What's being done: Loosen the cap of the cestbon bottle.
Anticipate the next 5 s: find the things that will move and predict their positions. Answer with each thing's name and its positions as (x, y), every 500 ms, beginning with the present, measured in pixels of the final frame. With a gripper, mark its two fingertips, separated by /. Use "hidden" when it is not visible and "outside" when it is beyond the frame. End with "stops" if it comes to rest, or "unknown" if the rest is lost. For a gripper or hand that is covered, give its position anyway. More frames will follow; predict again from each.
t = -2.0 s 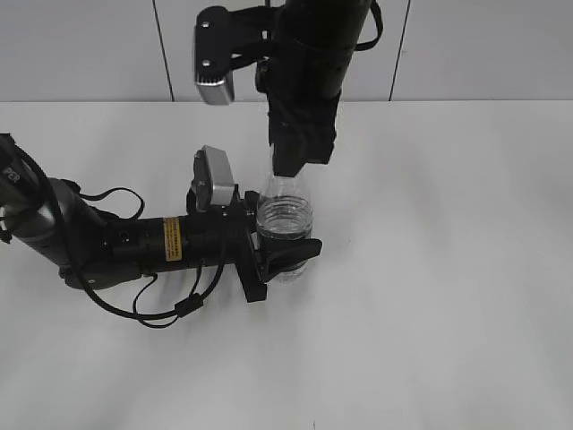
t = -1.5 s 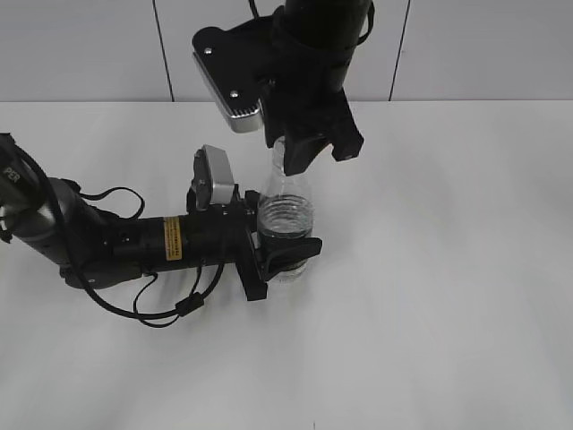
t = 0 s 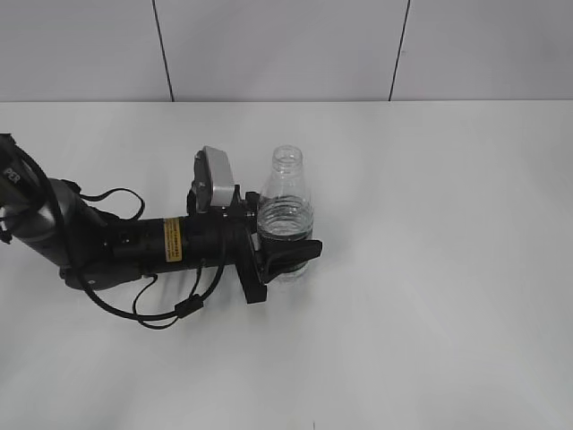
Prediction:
white and green bottle cap: hidden (567, 56) (530, 119) (485, 197) (468, 215) (468, 215) (462, 225) (459, 230) stops
robot's left gripper: (309, 220)/(319, 244) (308, 217)/(319, 241) (307, 213)/(318, 236) (307, 213)/(318, 236) (307, 213)/(318, 236) (307, 213)/(318, 236) (307, 213)/(318, 236) (307, 213)/(318, 236) (306, 213)/(318, 236) (302, 214)/(318, 243) (302, 202)/(318, 232)
robot's right gripper: outside (531, 36)/(559, 29) (505, 155)/(529, 149) (462, 218)/(481, 213) (451, 219)/(470, 215) (452, 219)/(471, 214) (452, 221)/(475, 215) (453, 226)/(488, 216) (458, 220)/(495, 209) stops

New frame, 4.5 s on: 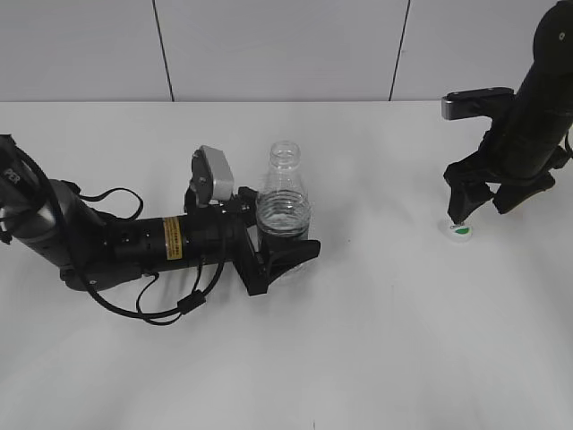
robot's left gripper: (302, 214)/(318, 243) (302, 205)/(318, 235) (307, 124)/(326, 155) outside/(307, 26) outside outside/(6, 46) outside/(25, 124) outside outside stops
robot's right gripper: (458, 220)/(495, 210) (458, 221)/(496, 211) (459, 221)/(497, 210) (460, 222)/(498, 211) (454, 224)/(493, 215) (454, 224)/(492, 216) (454, 225)/(493, 217) (455, 227)/(494, 219) (458, 220)/(497, 211) (461, 207)/(501, 198) (460, 206)/(500, 198)

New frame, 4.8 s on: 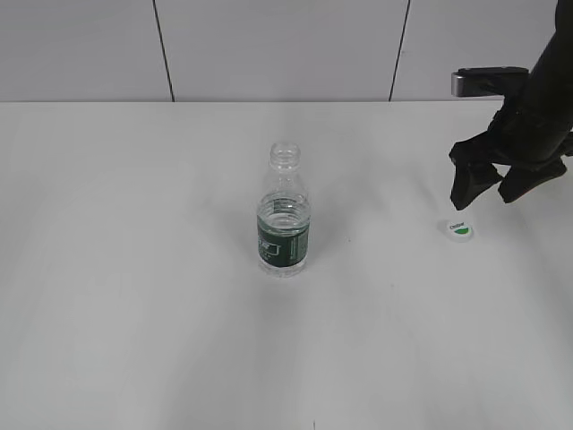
robot's right gripper: (460, 206)/(500, 198) (460, 206)/(500, 198) (461, 205)/(501, 197) (477, 173)/(519, 162) (540, 147)/outside outside outside stops

